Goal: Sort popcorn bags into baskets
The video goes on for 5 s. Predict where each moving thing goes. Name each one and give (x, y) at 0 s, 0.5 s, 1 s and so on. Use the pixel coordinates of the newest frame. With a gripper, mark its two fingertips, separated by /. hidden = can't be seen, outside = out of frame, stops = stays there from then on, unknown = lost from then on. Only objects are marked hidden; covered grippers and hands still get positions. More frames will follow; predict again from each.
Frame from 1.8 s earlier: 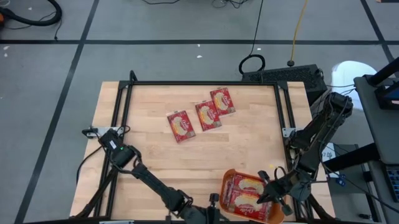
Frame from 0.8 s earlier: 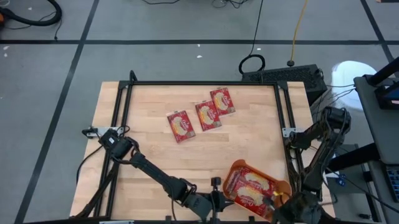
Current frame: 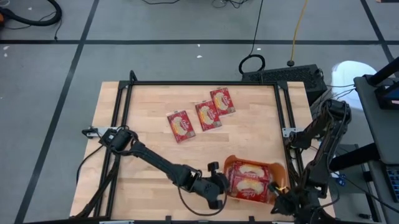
red popcorn bag: (181, 126) (181, 126) (181, 126) (181, 126) (181, 126) (181, 126) (181, 126) (181, 126) (181, 124) (189, 128) (198, 142)
robot's left gripper: (230, 185)/(230, 186) (231, 200)/(231, 201) (224, 164)/(224, 164) (223, 160)/(223, 161) (213, 167)/(213, 168) (187, 144)/(188, 145) (182, 141)/(186, 149) (179, 136)/(183, 143) (181, 136)/(182, 138) (191, 136)/(191, 136) (198, 150)/(198, 150)
robot's right gripper: (271, 215)/(271, 215) (273, 209)/(273, 209) (267, 195)/(267, 195) (259, 153)/(259, 153) (249, 158)/(249, 158) (237, 145)/(237, 145) (229, 153)/(229, 153) (229, 157)/(229, 157) (230, 157)/(230, 157) (232, 164)/(232, 164) (228, 166)/(228, 164)

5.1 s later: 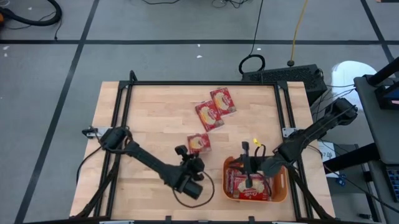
red popcorn bag: (199, 145) (204, 148) (208, 151) (210, 151) (212, 152) (214, 152) (218, 155) (226, 164) (239, 181) (251, 191) (260, 182)
robot's left gripper: (198, 151)/(198, 151) (203, 153)/(203, 153) (209, 144)/(209, 144) (211, 142)/(211, 142) (210, 146)/(210, 146) (212, 147)/(212, 147) (214, 151)/(214, 151) (211, 162)/(218, 172) (203, 174)/(212, 190) (212, 177)/(218, 190) (216, 173)/(224, 186)
robot's right gripper: (227, 166)/(227, 163) (223, 162)/(223, 155) (221, 157)/(222, 149) (222, 154)/(223, 146) (223, 161)/(224, 153) (221, 159)/(222, 151) (217, 155)/(217, 154) (226, 158)/(226, 158) (240, 182)/(240, 182) (251, 191)/(251, 191) (259, 172)/(260, 171)

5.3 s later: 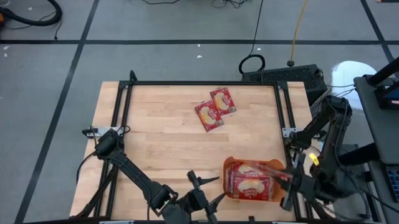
red popcorn bag: (267, 170) (266, 171) (266, 172) (265, 172) (261, 175) (258, 177) (255, 177) (253, 175) (251, 174) stops
robot's left gripper: (221, 176)/(228, 191) (224, 168)/(232, 182) (226, 166)/(233, 179) (223, 174)/(230, 187) (223, 174)/(230, 187) (222, 173)/(229, 186) (222, 172)/(229, 185) (225, 172)/(232, 186) (222, 174)/(228, 186) (223, 178)/(227, 190) (224, 173)/(229, 185)
robot's right gripper: (267, 171)/(267, 170) (272, 127)/(272, 126) (256, 160)/(256, 159) (261, 175)/(261, 175) (270, 178)/(270, 177) (262, 183)/(262, 183) (259, 182)/(259, 182) (256, 178)/(256, 178) (253, 174)/(253, 173) (257, 170)/(257, 170) (254, 167)/(254, 166)

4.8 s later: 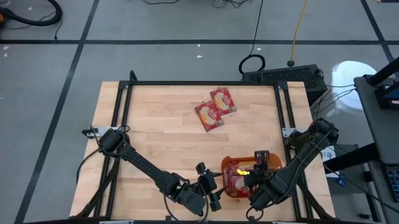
robot's left gripper: (224, 174)/(229, 185) (225, 173)/(230, 185) (225, 174)/(230, 186) (225, 174)/(229, 186) (224, 174)/(229, 186) (225, 171)/(230, 182) (224, 161)/(229, 172) (209, 138)/(214, 147) (206, 119)/(211, 127) (210, 123)/(214, 132) (204, 124)/(208, 130)
robot's right gripper: (255, 168)/(255, 167) (256, 170)/(256, 168) (258, 175)/(258, 165) (248, 174)/(248, 171) (243, 185)/(243, 184) (240, 174)/(240, 174) (240, 176)/(240, 176) (241, 161)/(241, 161) (239, 155)/(239, 155) (239, 155)/(239, 155) (239, 159)/(239, 159)

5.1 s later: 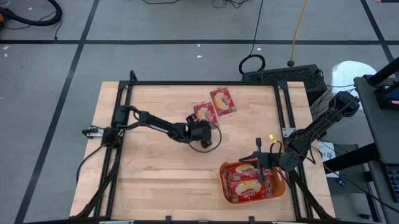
red popcorn bag: (206, 116) (206, 124) (206, 125) (206, 124) (209, 123) (213, 126) (216, 131) (219, 137) (227, 138) (229, 143) (228, 154)
robot's left gripper: (203, 126)/(206, 131) (202, 131)/(204, 136) (198, 137)/(203, 145) (195, 134)/(201, 141) (201, 137)/(202, 138) (206, 134)/(206, 134) (210, 133)/(210, 133) (217, 133)/(217, 133) (224, 133)/(224, 133) (227, 138)/(227, 138) (226, 152)/(227, 158)
robot's right gripper: (239, 160)/(239, 160) (239, 160)/(239, 160) (239, 160)/(239, 160) (239, 160)/(239, 160) (239, 161)/(239, 161) (239, 162)/(239, 162) (239, 155)/(240, 154) (236, 150)/(238, 144) (233, 153)/(235, 144) (231, 146)/(233, 142) (232, 154)/(233, 152)

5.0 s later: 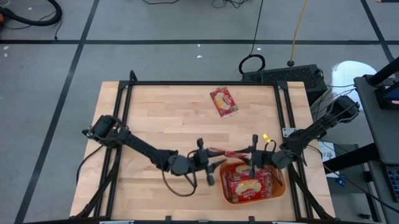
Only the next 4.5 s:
red popcorn bag: (228, 154) (234, 160) (240, 165) (240, 163) (241, 162) (241, 164) (241, 167) stops
robot's left gripper: (226, 152)/(227, 158) (210, 151)/(219, 166) (208, 160)/(214, 172) (220, 164)/(224, 178) (230, 161)/(232, 176) (230, 155)/(233, 170) (235, 158)/(236, 165) (235, 166)/(236, 168) stops
robot's right gripper: (232, 154)/(233, 152) (238, 158)/(239, 157) (245, 163)/(245, 162) (246, 163)/(247, 162) (246, 164)/(246, 162) (246, 169)/(246, 167) (244, 167)/(244, 166) (249, 170)/(249, 160) (251, 175)/(249, 164) (244, 171)/(243, 166)

